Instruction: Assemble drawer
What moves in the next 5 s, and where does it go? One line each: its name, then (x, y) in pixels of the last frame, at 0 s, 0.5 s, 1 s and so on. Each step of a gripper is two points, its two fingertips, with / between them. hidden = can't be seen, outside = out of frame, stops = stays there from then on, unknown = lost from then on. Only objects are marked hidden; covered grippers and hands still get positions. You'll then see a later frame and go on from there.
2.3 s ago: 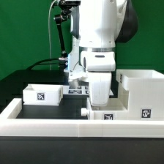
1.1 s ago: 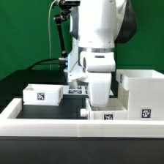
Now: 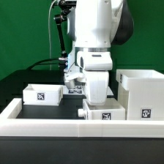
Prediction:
white drawer with knob: (103, 112) (104, 112) (105, 112) (108, 112) (114, 113) (115, 113) stops
gripper: (90, 112)/(90, 112) (90, 112)/(90, 111) (92, 110)/(92, 110) (95, 111)/(94, 111) (102, 111)/(101, 111) (101, 113)/(100, 110) (105, 109)/(101, 100) (95, 97)/(91, 88) (84, 102)/(79, 93) (78, 112)/(74, 102) (81, 117)/(77, 107)

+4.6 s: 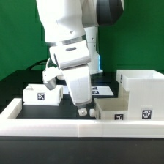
white drawer with knob: (115, 113) (116, 113) (117, 113) (119, 113) (124, 113) (134, 113) (137, 113) stops
gripper: (81, 113)/(76, 103) (81, 117)/(77, 107) (88, 117)/(83, 107) (101, 120)/(96, 109) (102, 120)/(98, 109) (118, 120)/(111, 110) (100, 120)/(95, 108) (81, 110)/(83, 102) (73, 103)/(75, 95) (69, 100)/(72, 92) (64, 101)/(76, 92)

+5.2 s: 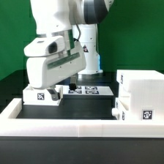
white drawer with knob: (43, 95) (43, 95) (43, 95) (43, 95) (43, 95) (43, 95) (43, 95) (43, 95) (46, 96) (57, 95) (68, 94)
gripper: (55, 98)/(70, 90) (49, 90)/(70, 85) (50, 90)/(73, 86) (45, 89)/(67, 86) (45, 89)/(68, 86) (49, 87)/(70, 86) (49, 96)/(70, 95) (51, 98)/(67, 97) (60, 97)/(61, 97) (76, 97)/(77, 97) (79, 94)/(80, 93)

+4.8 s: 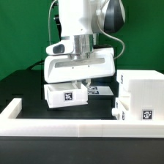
white drawer with knob: (66, 94) (72, 95) (77, 95) (82, 95) (86, 94) (87, 93) (91, 95) (96, 96) (99, 97) (101, 97) (104, 97)
gripper: (80, 95)/(82, 95) (80, 94)/(81, 93) (82, 94)/(83, 94) (82, 95)/(83, 94) (83, 93)/(83, 93) (82, 91)/(82, 91) (87, 92)/(87, 91) (88, 93)/(88, 93) (89, 94)/(89, 93) (91, 95)/(90, 94) (92, 95)/(92, 95)

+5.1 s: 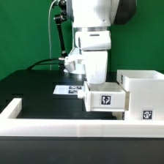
white drawer with knob: (104, 97) (107, 97) (107, 97) (107, 97) (107, 97) (113, 97) (113, 97) (113, 97) (114, 97) stops
gripper: (92, 95)/(92, 94) (96, 95)/(96, 94) (96, 95)/(96, 95) (96, 96)/(96, 95) (97, 96)/(96, 95) (102, 95)/(102, 95) (103, 95)/(103, 95) (102, 96)/(102, 95) (102, 96)/(101, 95) (102, 96)/(101, 95) (103, 99)/(99, 94)

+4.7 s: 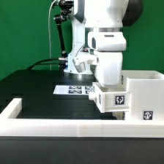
white drawer with knob: (115, 97) (115, 97) (115, 97) (115, 97) (115, 97) (115, 97) (115, 97) (115, 97) (117, 97) (125, 96) (128, 96)
gripper: (102, 96)/(101, 95) (104, 99)/(99, 92) (104, 86)/(100, 78) (82, 76)/(79, 68) (76, 87)/(73, 78) (75, 93)/(72, 84) (74, 92)/(72, 89) (89, 96)/(87, 92) (92, 98)/(90, 94) (107, 105)/(101, 97) (106, 106)/(100, 98)

